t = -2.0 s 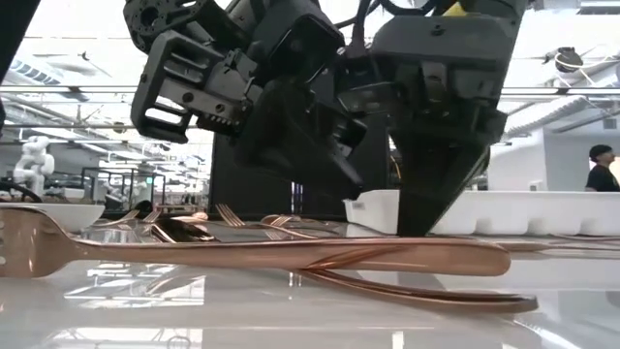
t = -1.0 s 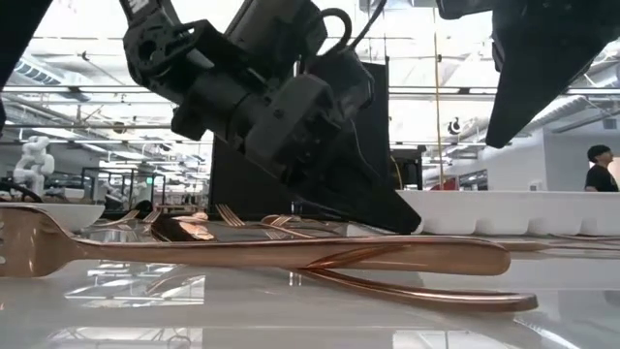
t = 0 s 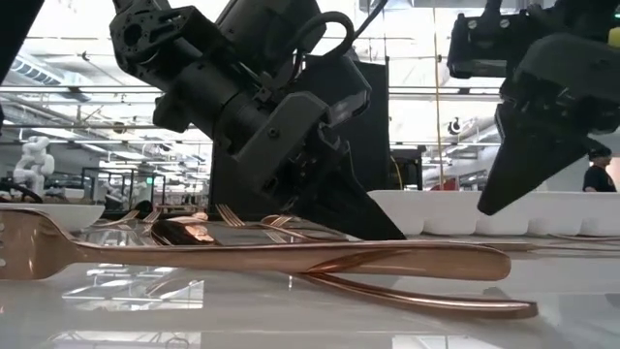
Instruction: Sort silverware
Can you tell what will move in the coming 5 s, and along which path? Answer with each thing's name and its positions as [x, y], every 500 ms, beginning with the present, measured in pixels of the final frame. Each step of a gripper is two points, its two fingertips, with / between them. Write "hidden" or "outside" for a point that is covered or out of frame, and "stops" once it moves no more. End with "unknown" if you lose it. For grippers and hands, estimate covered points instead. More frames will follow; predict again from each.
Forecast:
copper knife: [513, 246] [513, 246] [513, 245] [512, 244] [506, 235] [494, 198] [483, 184] [472, 173] [461, 162] [409, 68] [325, 8]
robot's left gripper: [382, 257]/[383, 258] [387, 252]/[387, 253] [387, 250]/[387, 251] [388, 248]/[389, 249] [394, 145]/[395, 145] [403, 151]/[403, 149] [410, 184]/[416, 184] [402, 203]/[404, 202] [399, 207]/[399, 207] [371, 68]/[372, 67] outside
robot's right gripper: [482, 213]/[482, 213] [475, 179]/[475, 179] [502, 220]/[489, 216] [550, 282]/[535, 280] [516, 226]/[516, 226] [487, 195]/[487, 195] [464, 187]/[464, 187] [450, 179]/[450, 179] [437, 160]/[435, 160] outside outside

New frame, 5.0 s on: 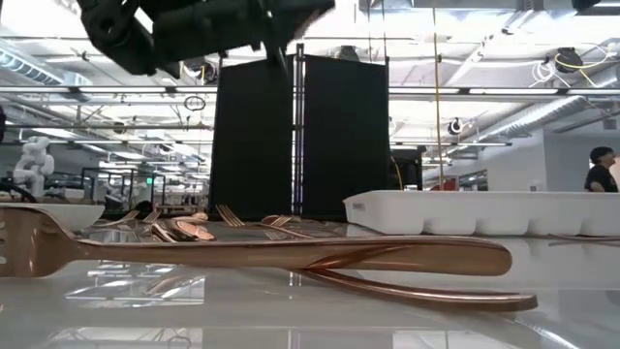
copper knife: [325, 8] hidden hidden hidden hidden hidden hidden hidden hidden hidden [424, 14]
robot's left gripper: outside outside outside outside outside outside outside outside [303, 17]/[297, 10] stops

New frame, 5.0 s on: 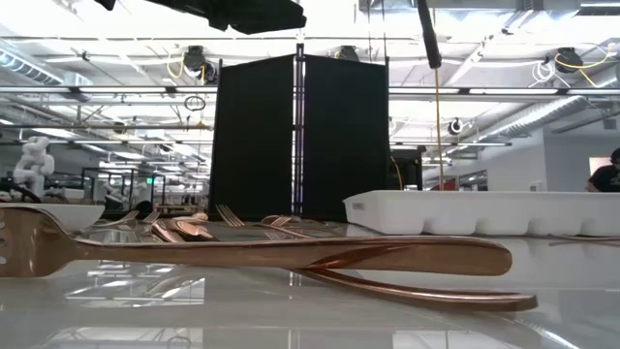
copper knife: [424, 14] [438, 45] [437, 53] [440, 60] [455, 83] [476, 112] [494, 149] [506, 184] hidden hidden hidden
robot's right gripper: outside [428, 13]/[428, 13] [422, 6]/[422, 6] [426, 53]/[426, 53] [433, 68]/[433, 68] [449, 79]/[449, 79] [456, 148]/[456, 148] [479, 196]/[479, 196] [485, 216]/[493, 216] [470, 191]/[484, 193] [447, 171]/[459, 175]

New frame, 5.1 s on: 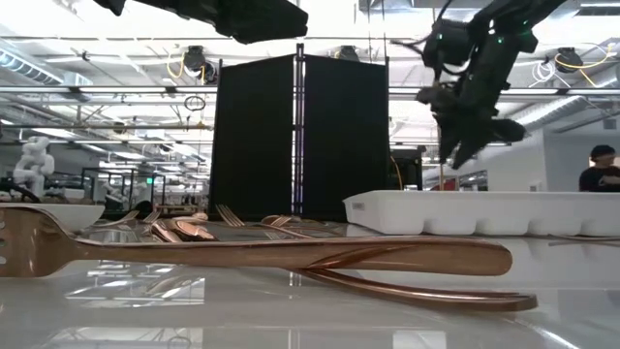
robot's left gripper: [304, 28]/[304, 18] [300, 36]/[300, 21] [293, 17]/outside [184, 138]/[165, 119] [63, 161]/outside outside outside outside outside outside outside
robot's right gripper: [439, 165]/[450, 170] [388, 112]/[397, 121] [353, 97]/[358, 109] [335, 91]/[338, 102] [343, 54]/[343, 70] [349, 33]/[346, 53] [349, 37]/[347, 56] [348, 39]/[346, 57] stops

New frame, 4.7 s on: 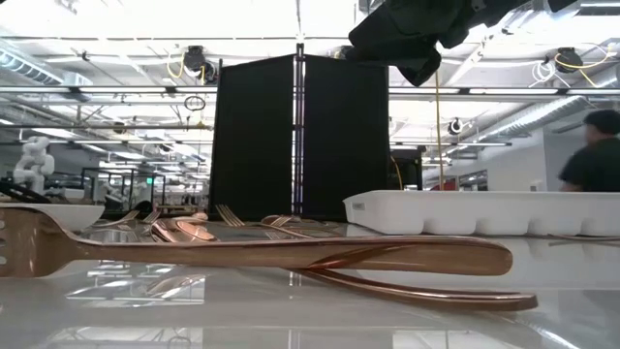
copper fork: hidden hidden [189, 26] [239, 15] [274, 7] [283, 4] [300, 4] [327, 10] [351, 42] [386, 74] [410, 102]
robot's left gripper: outside outside [197, 35]/[196, 37] [274, 8]/[274, 9] outside/[292, 0] outside outside outside/[315, 9] [275, 34]/[267, 58] [234, 15]/[228, 12] outside
robot's right gripper: [348, 42]/[345, 58] [347, 41]/[345, 58] [331, 59]/[338, 83] [309, 15]/[314, 43] outside/[312, 26] outside/[313, 13] outside/[313, 10] [313, 3]/[313, 4] [342, 47]/[342, 47] [388, 98]/[388, 98] [395, 90]/[395, 90]

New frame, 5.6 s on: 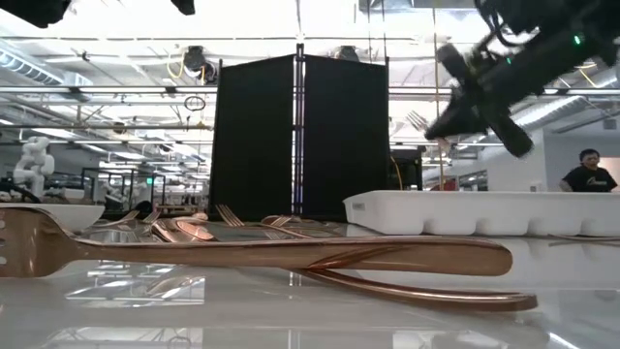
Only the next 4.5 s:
copper fork: [429, 132] [451, 181] hidden hidden hidden hidden hidden hidden hidden hidden
robot's left gripper: outside outside [245, 10]/[248, 0] outside outside [247, 6]/outside [250, 9]/outside [250, 8]/outside stops
robot's right gripper: [425, 138]/[425, 138] [447, 182]/[447, 182] [459, 219]/[460, 220] [443, 198]/[452, 203] [431, 129]/[435, 131] [444, 186]/[444, 186] [433, 209]/[433, 209] [447, 207]/[447, 207] [436, 208]/[436, 208] [447, 225]/[447, 225]

